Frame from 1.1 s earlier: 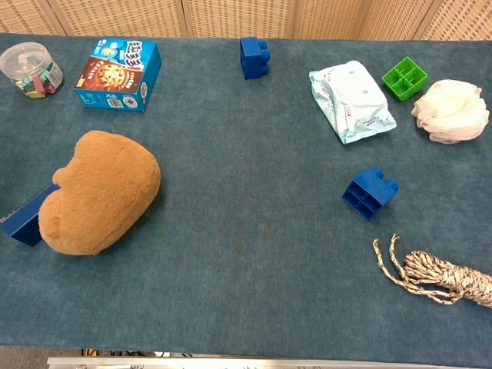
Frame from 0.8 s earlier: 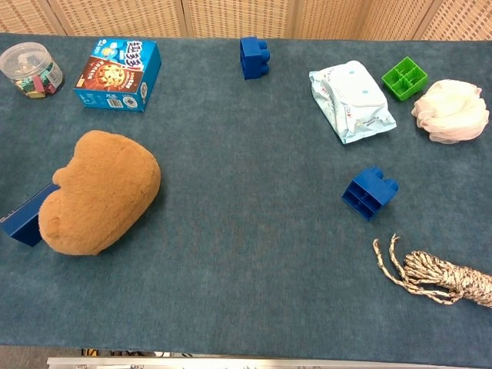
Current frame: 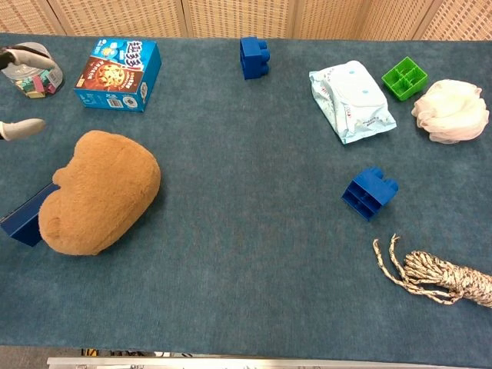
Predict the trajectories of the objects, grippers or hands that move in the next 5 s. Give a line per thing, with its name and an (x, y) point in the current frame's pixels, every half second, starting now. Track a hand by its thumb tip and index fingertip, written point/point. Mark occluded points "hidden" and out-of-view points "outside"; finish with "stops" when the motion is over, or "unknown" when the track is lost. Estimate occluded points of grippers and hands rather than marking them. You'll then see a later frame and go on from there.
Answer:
five-fingered robot hand: (43, 124)/(56, 66) (106, 147)/(128, 114) (156, 175)/(170, 149) (171, 192)/(179, 164) (162, 190)/(166, 163) (165, 178)/(168, 152) (175, 199)/(178, 168) (166, 182)/(166, 154) (164, 179)/(165, 151) (163, 187)/(163, 158) (148, 155)/(143, 133)

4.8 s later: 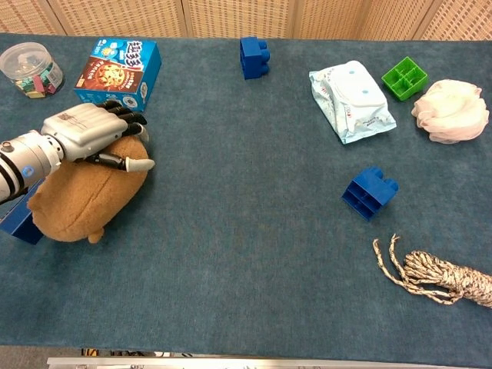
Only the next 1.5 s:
brown plush toy: (90, 181) (104, 195) stops
five-fingered robot hand: (153, 164)/(147, 141) (139, 136)/(134, 117) (73, 106)/(72, 81) (6, 107)/(1, 80)

